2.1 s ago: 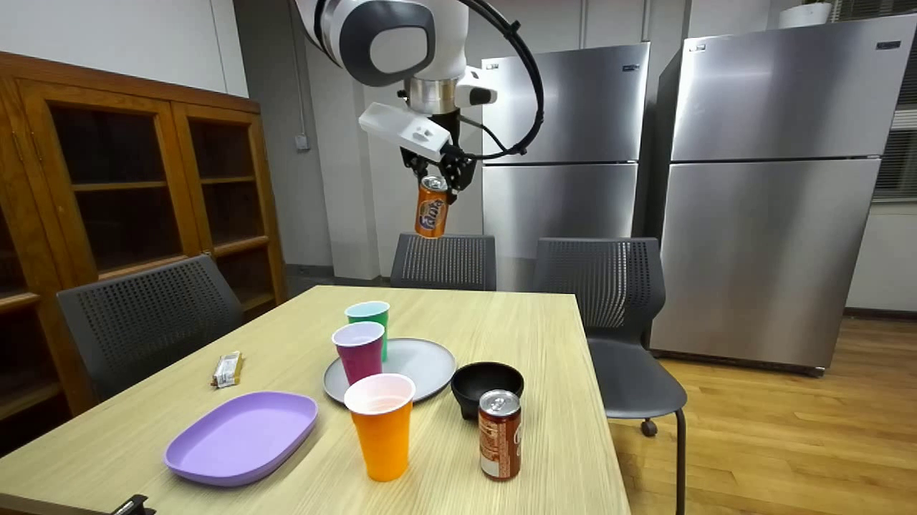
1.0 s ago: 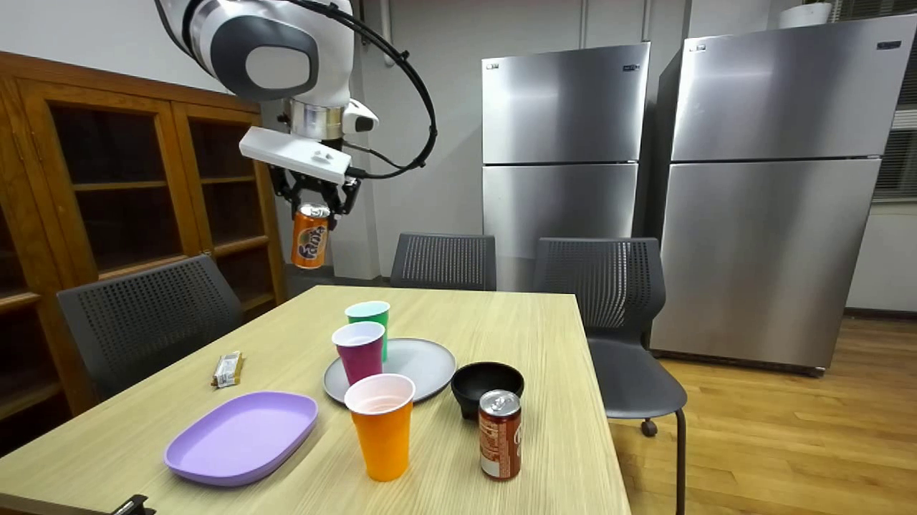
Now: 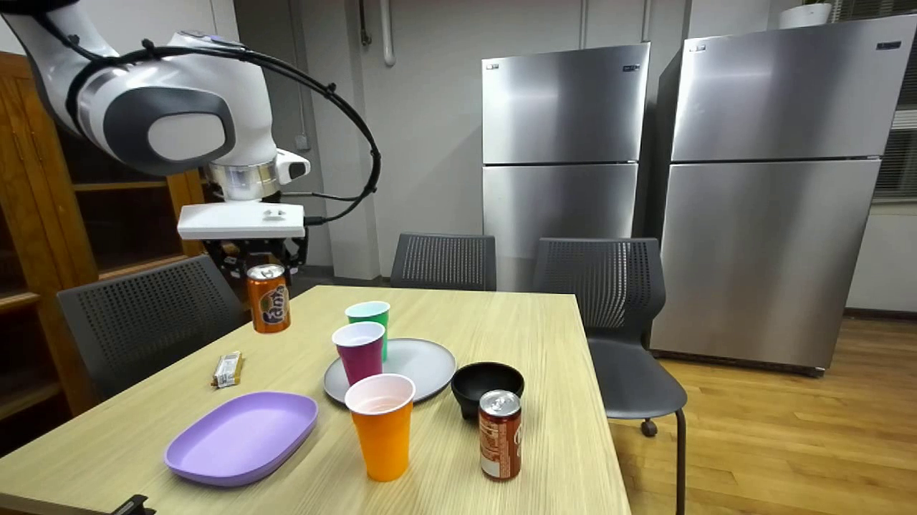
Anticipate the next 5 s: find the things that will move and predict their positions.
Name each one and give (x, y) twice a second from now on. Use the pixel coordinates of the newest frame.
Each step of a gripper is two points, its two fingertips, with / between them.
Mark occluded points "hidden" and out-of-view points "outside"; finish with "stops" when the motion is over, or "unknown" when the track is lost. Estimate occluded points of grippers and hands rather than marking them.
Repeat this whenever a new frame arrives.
orange Fanta can: (268, 298) (269, 343) (263, 352) (251, 357) (229, 364) (230, 373) (234, 385) (240, 392) stops
gripper: (288, 282)/(250, 286) (289, 323)/(250, 331) (284, 332)/(245, 340) (270, 335)/(230, 342) (252, 344)/(211, 350) (252, 352)/(212, 357) (258, 365)/(218, 370) (261, 372)/(223, 376) (261, 374)/(224, 378) (263, 372)/(219, 377) (263, 339)/(207, 343)

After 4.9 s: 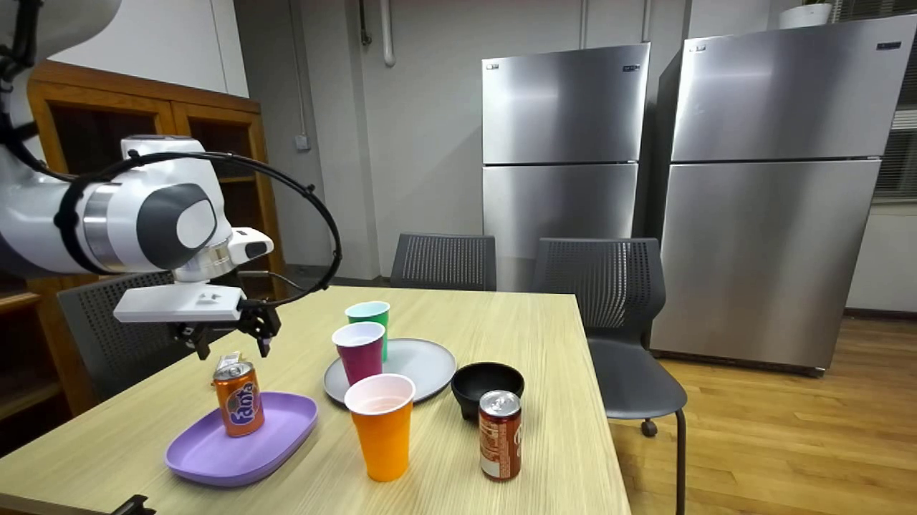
gripper: (264, 351)/(207, 355) (267, 313)/(212, 315) (292, 294)/(239, 292) (337, 281)/(286, 277) (347, 281)/(296, 276) (348, 283)/(297, 278) (362, 288)/(310, 281) (368, 307)/(314, 300) (370, 336)/(316, 327) (378, 360)/(326, 349) (382, 392)/(331, 380)

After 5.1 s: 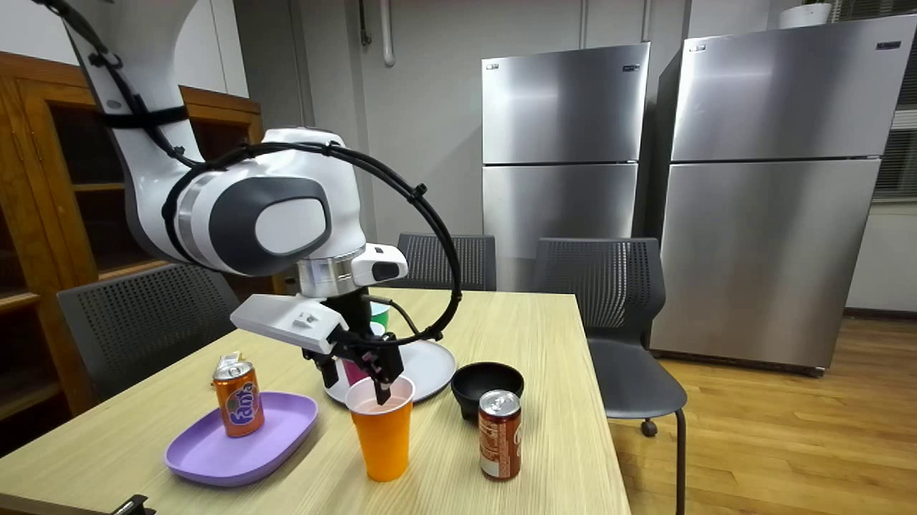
orange plastic cup: (383, 426) (383, 426) (385, 421) (416, 403) (425, 362) (424, 326) (425, 322) (426, 330) (426, 337) (426, 340) (424, 345)
gripper: (383, 398)/(333, 385) (377, 403)/(347, 396) (364, 398)/(362, 398) (394, 383)/(392, 383) (405, 344)/(402, 344) (405, 307)/(402, 307) (407, 300)/(405, 299) (412, 316)/(410, 315) (414, 318)/(412, 318) (414, 321)/(412, 320) (413, 327)/(411, 326)

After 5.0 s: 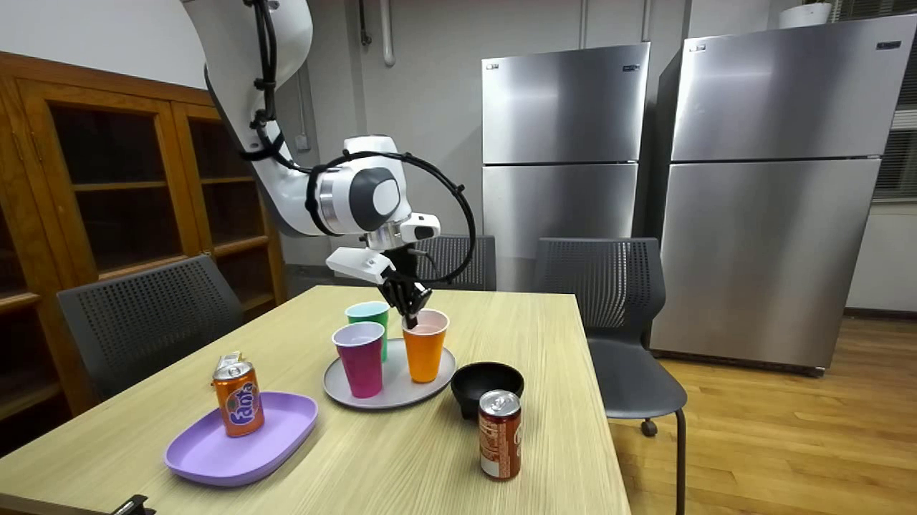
gripper: (413, 327)/(411, 326) (424, 327)/(405, 322) (434, 306)/(401, 297) (435, 284)/(399, 276) (434, 274)/(390, 266) (460, 276)/(409, 269) (463, 283)/(410, 276) (463, 284)/(411, 277) (490, 298)/(432, 292) (511, 316)/(447, 312) (517, 339)/(451, 336)

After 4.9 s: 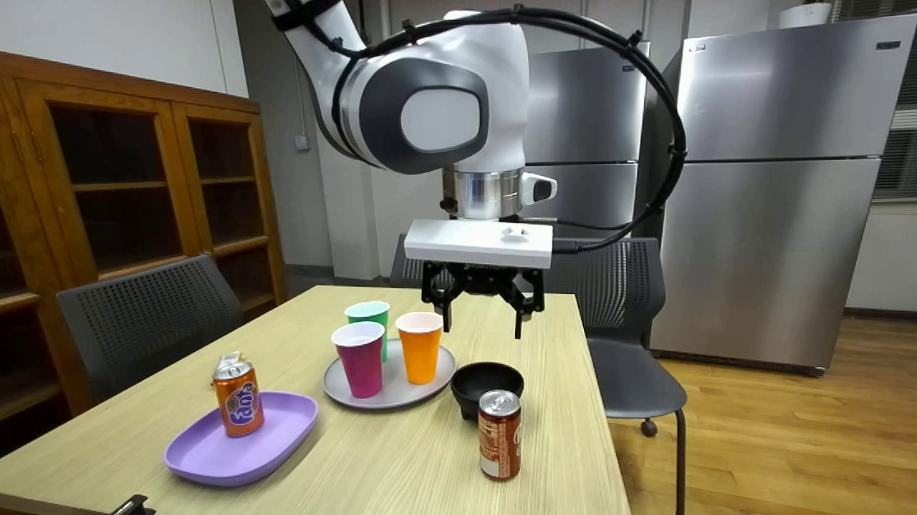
dark red soda can: (500, 435) (500, 435) (500, 435) (500, 435) (500, 435) (499, 434) (498, 431) (488, 406) (473, 366) (447, 348) (416, 344)
gripper: (516, 336)/(451, 332) (523, 361)/(457, 359) (531, 381)/(466, 379) (536, 397)/(471, 397) (537, 410)/(472, 410) (537, 414)/(472, 415) (524, 420)/(481, 421) (511, 397)/(470, 397) (495, 349)/(454, 347) (473, 333)/(432, 332) (439, 330)/(397, 331)

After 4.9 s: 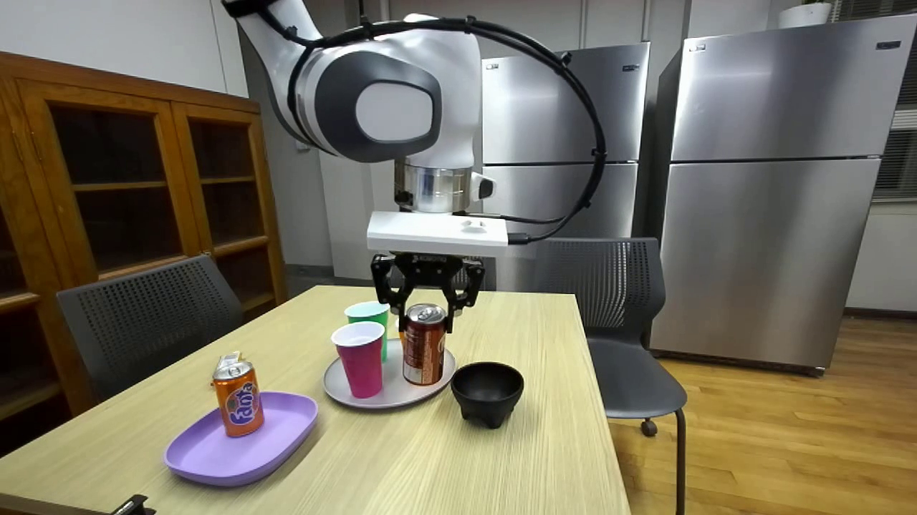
dark red soda can: (424, 343) (393, 347) (360, 356) (334, 350) (311, 346) (302, 351) (294, 357) (285, 366) (279, 387) (272, 408) (267, 419)
gripper: (447, 330)/(406, 331) (416, 331)/(373, 334) (381, 338)/(338, 343) (356, 329)/(314, 336) (329, 326)/(286, 333) (301, 326)/(258, 330) (300, 334)/(256, 337) (307, 350)/(265, 353) (295, 373)/(254, 375) (291, 393)/(251, 394) (285, 407)/(245, 407)

